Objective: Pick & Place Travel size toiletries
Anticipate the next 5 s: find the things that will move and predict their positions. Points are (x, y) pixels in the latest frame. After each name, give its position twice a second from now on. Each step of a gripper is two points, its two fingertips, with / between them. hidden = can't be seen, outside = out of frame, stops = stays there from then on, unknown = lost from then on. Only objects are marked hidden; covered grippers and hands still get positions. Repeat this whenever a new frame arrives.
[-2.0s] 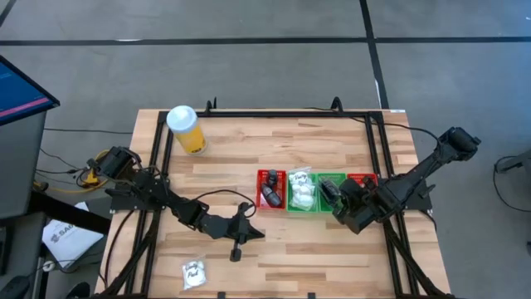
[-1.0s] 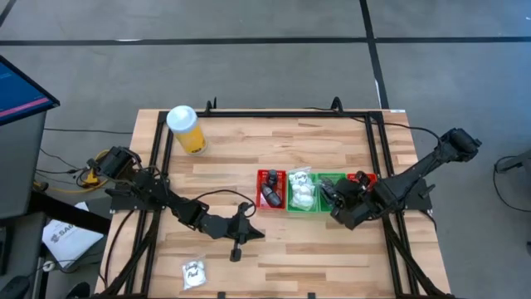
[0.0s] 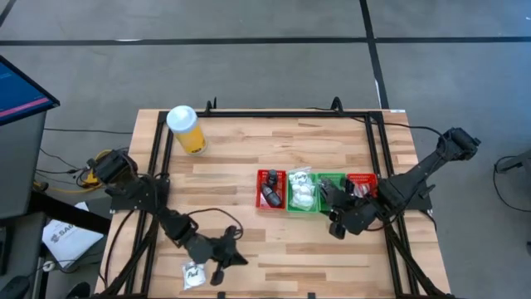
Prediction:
small clear bag of white pads: (194, 274) (194, 274) (194, 274) (194, 274) (193, 276) (191, 278) (191, 280) (191, 280) (191, 281) (192, 287) (195, 282)
robot's left gripper: (249, 262)/(249, 262) (232, 270)/(232, 270) (218, 260)/(219, 264) (211, 254)/(213, 263) (205, 253)/(207, 261) (201, 258)/(203, 266) (200, 260)/(201, 268) (195, 262)/(197, 270) (195, 262)/(197, 268) (194, 272)/(195, 275) (199, 263)/(199, 263)

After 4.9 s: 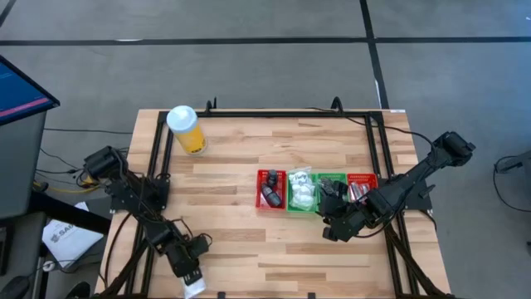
small clear bag of white pads: (192, 284) (207, 276) (232, 262) (250, 239) (268, 216) (275, 205) (276, 201) (278, 198) (279, 197) (287, 198) (300, 199)
robot's left gripper: (197, 268)/(197, 268) (211, 262)/(211, 262) (234, 253)/(234, 253) (254, 230)/(254, 230) (269, 211)/(269, 211) (272, 197)/(272, 197) (272, 195)/(272, 195) (275, 191)/(275, 191) (276, 188)/(276, 188) (275, 186)/(276, 188) (274, 193)/(275, 196)
robot's right gripper: (316, 211)/(317, 205) (315, 209)/(316, 203) (312, 211)/(314, 206) (306, 215)/(307, 209) (295, 210)/(296, 204) (288, 206)/(289, 200) (284, 206)/(286, 194) (281, 203)/(283, 191) (282, 198)/(282, 196) (287, 198)/(287, 198) (300, 198)/(300, 198)

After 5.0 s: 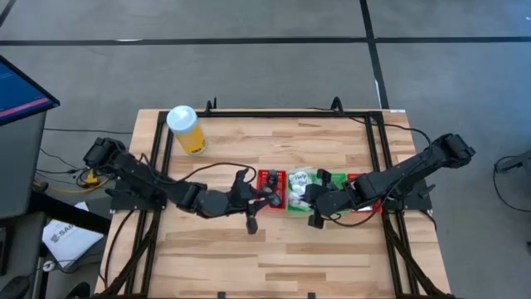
robot's left gripper: (274, 193)/(275, 196) (274, 197)/(275, 201) (274, 197)/(275, 201) (274, 197)/(275, 201) (274, 197)/(275, 201) (274, 197)/(275, 201) (273, 197)/(274, 201) (273, 197)/(274, 201) (258, 192)/(258, 195) (227, 177)/(227, 181) (210, 174)/(210, 177)
robot's right gripper: (300, 198)/(300, 198) (305, 203)/(305, 203) (305, 204)/(305, 204) (304, 197)/(304, 197) (304, 200)/(304, 199) (303, 202)/(304, 199) (304, 204)/(304, 195) (306, 203)/(307, 189) (324, 192)/(325, 179) (336, 184)/(339, 171) (347, 176)/(350, 166)

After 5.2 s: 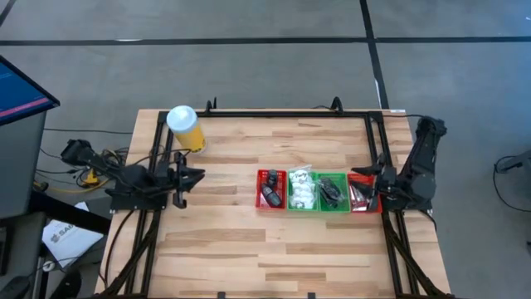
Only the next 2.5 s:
robot's right gripper: (349, 178)/(351, 168) (350, 199)/(349, 189) (354, 210)/(352, 199) (354, 210)/(352, 199) (354, 210)/(352, 199) (347, 170)/(350, 162)

